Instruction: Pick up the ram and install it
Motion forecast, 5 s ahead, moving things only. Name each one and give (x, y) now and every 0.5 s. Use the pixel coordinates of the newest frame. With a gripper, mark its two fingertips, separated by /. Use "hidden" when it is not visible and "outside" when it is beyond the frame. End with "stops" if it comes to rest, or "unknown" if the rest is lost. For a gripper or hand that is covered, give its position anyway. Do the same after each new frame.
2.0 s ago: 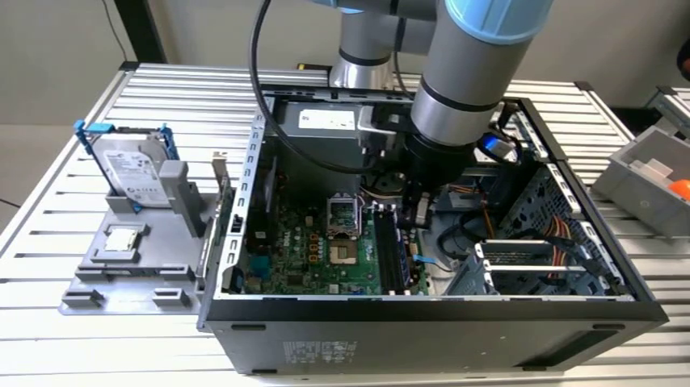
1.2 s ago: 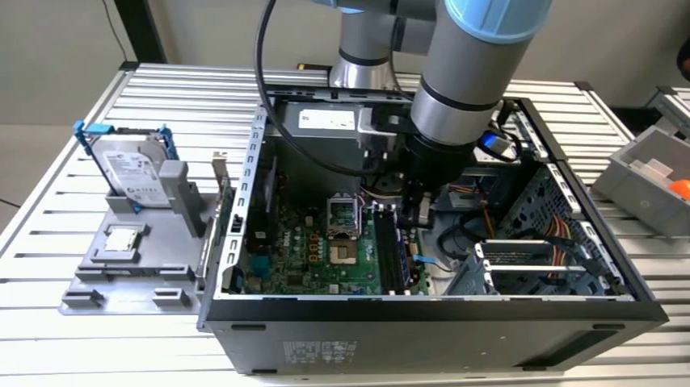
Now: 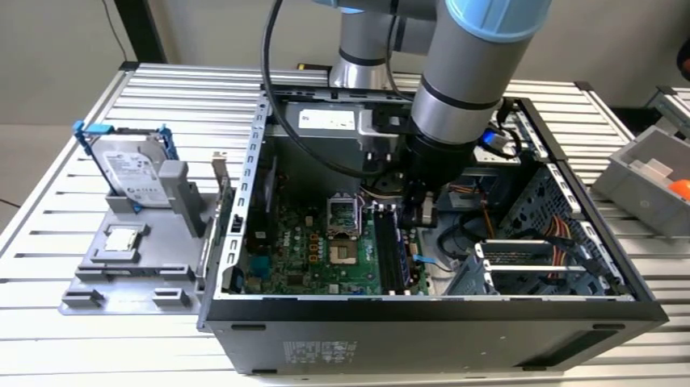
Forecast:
gripper: (404, 225)/(404, 225) (405, 226)/(405, 226) (405, 226)/(405, 226) (406, 226)/(406, 226) (406, 226)/(406, 226) (406, 226)/(406, 226) (406, 228)/(406, 228) (408, 234)/(408, 234) (408, 238)/(408, 238) stops

